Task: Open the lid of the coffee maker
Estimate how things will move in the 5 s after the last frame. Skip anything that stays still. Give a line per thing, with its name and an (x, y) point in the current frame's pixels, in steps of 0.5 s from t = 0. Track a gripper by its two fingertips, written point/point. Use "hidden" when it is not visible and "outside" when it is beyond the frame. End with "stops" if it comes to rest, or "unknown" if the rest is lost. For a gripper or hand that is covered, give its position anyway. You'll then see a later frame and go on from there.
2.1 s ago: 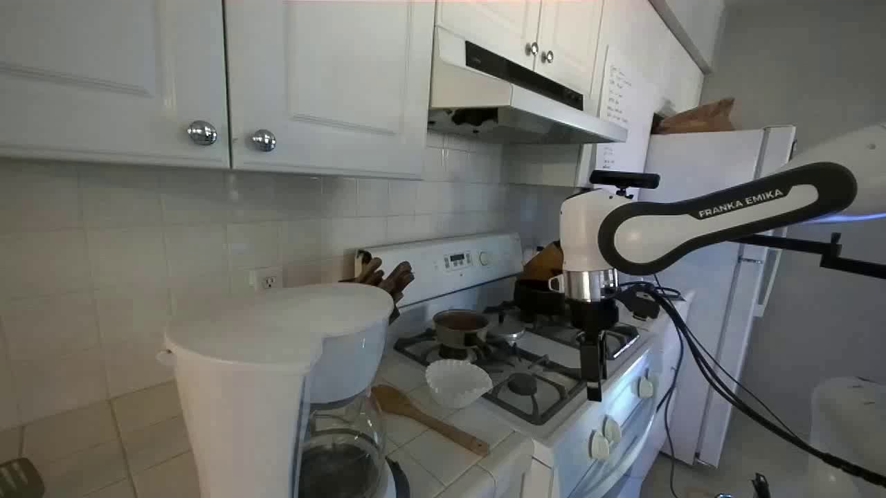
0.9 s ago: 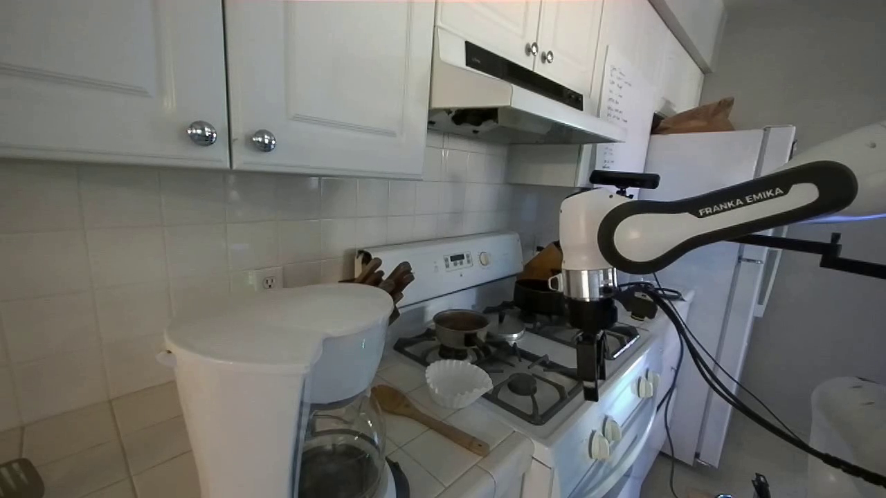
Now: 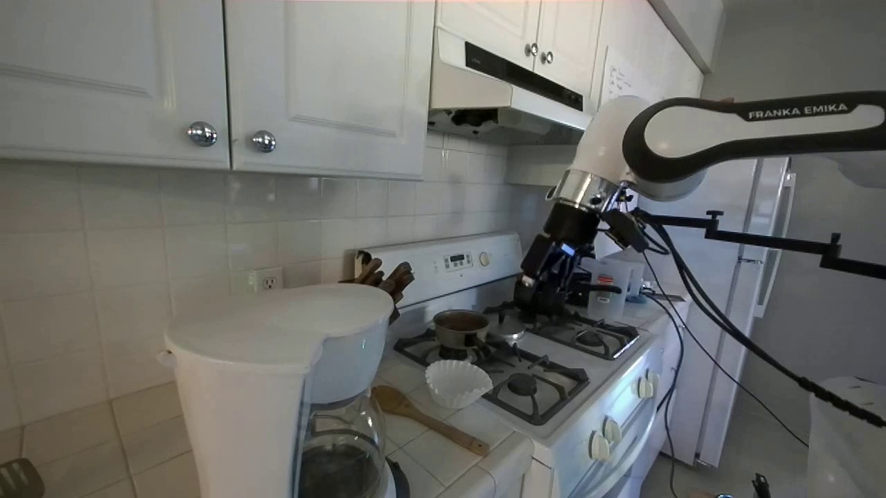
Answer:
white coffee maker lid: (278, 324) (278, 324) (278, 324) (278, 324) (278, 324) (278, 324) (278, 324) (278, 324) (278, 324) (273, 316) (264, 299)
gripper: (544, 304)/(523, 301) (499, 251)/(480, 224) (448, 265)/(429, 223) (432, 308)/(413, 270) (425, 307)/(405, 270) (425, 307)/(405, 269) (411, 296)/(391, 252) (401, 305)/(380, 259) (387, 292)/(366, 243) (380, 280)/(361, 228) (367, 247)/(350, 188)

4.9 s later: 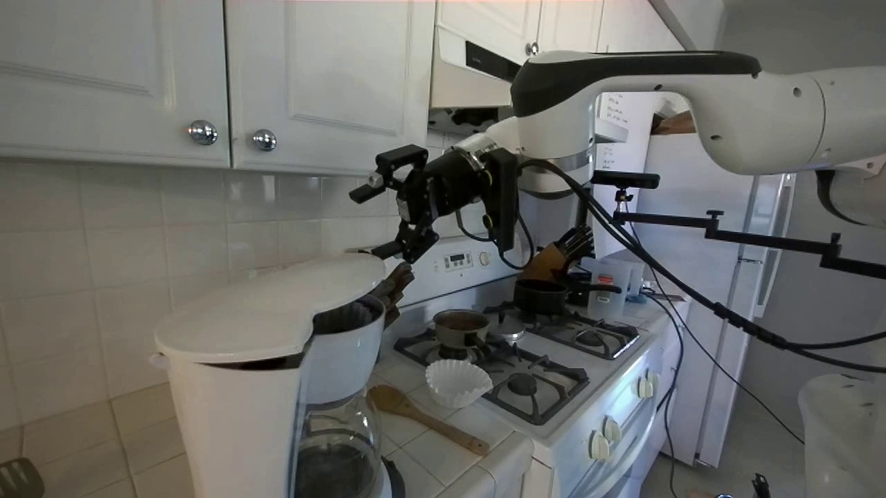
white coffee maker lid: (269, 306) (253, 281) (212, 261) (188, 243) (177, 236) (176, 235) (168, 234) (141, 229) (74, 254) (70, 232) (69, 233)
gripper: (373, 261)/(355, 205) (339, 215)/(323, 146) (283, 178)/(260, 93) (231, 139)/(193, 39) (207, 128)/(158, 23) (204, 124)/(150, 12) (201, 122)/(146, 8) (110, 110)/outside outside outside (264, 44)/outside

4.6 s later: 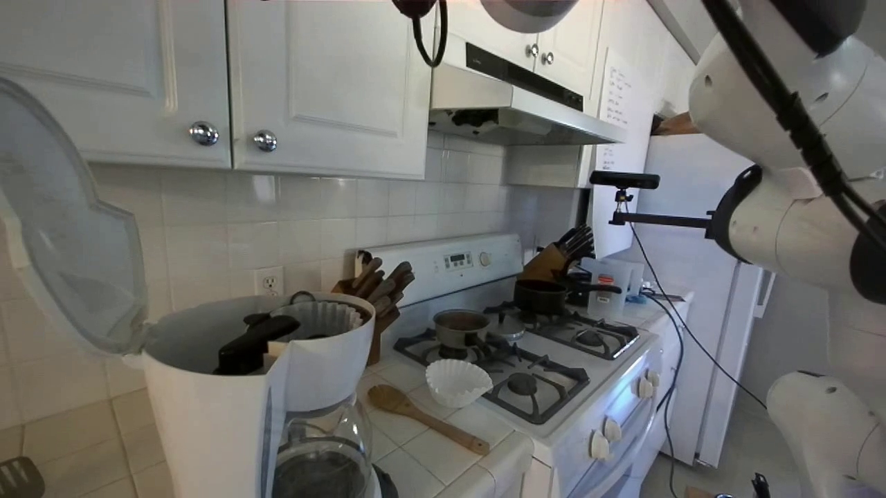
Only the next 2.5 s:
white coffee maker lid: (72, 225) (69, 235) (65, 245) stops
gripper: outside (287, 66)/outside (400, 162)/(344, 100) (503, 241)/(453, 206) (590, 293)/(540, 269) unknown

